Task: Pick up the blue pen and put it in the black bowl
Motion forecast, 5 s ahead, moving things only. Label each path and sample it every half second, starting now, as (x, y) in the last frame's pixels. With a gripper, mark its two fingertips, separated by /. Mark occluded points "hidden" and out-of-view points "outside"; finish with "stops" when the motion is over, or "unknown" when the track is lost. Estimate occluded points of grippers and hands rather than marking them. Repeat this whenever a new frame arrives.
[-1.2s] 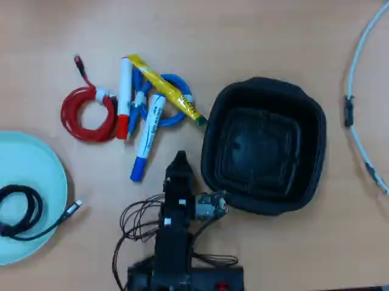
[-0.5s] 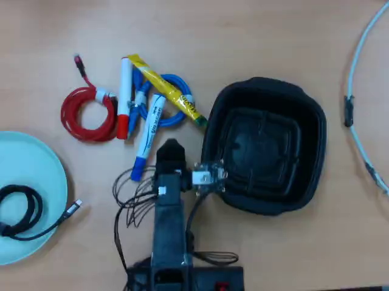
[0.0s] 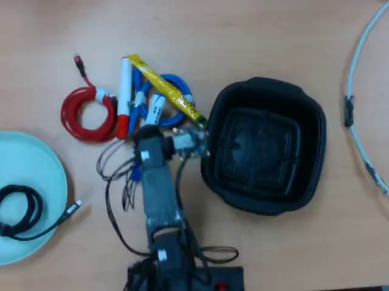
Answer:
blue-capped marker pen: (148, 138) (148, 138) (148, 138) (148, 138) (148, 138) (148, 138) (145, 140) (143, 148) (145, 144) (153, 136) (180, 121)
black robot gripper: (149, 130)/(151, 137) (141, 126)/(146, 143) (142, 127)/(146, 145) (144, 129)/(148, 145) (145, 131)/(148, 145) (145, 133)/(148, 144) (142, 136)/(145, 147) (140, 142)/(144, 154) (142, 139)/(145, 151) (151, 130)/(153, 142) (178, 115)/(178, 127)

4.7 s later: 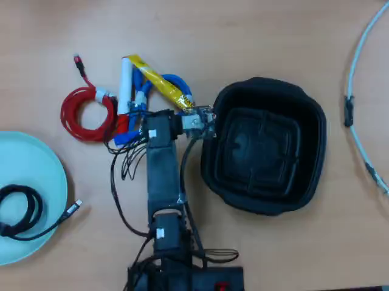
blue-capped marker pen: (165, 129) (190, 116) (217, 116) (247, 135) (264, 147) (262, 148) (264, 139) (266, 137) stops
black robot gripper: (162, 123)/(163, 135) (189, 109)/(187, 122) (217, 109)/(213, 121) (249, 130)/(242, 139) (267, 143)/(259, 150) (266, 144)/(257, 151) (269, 138)/(257, 150) (265, 134)/(252, 148) (235, 133)/(228, 145) (196, 148)/(195, 153) (189, 151)/(191, 151)

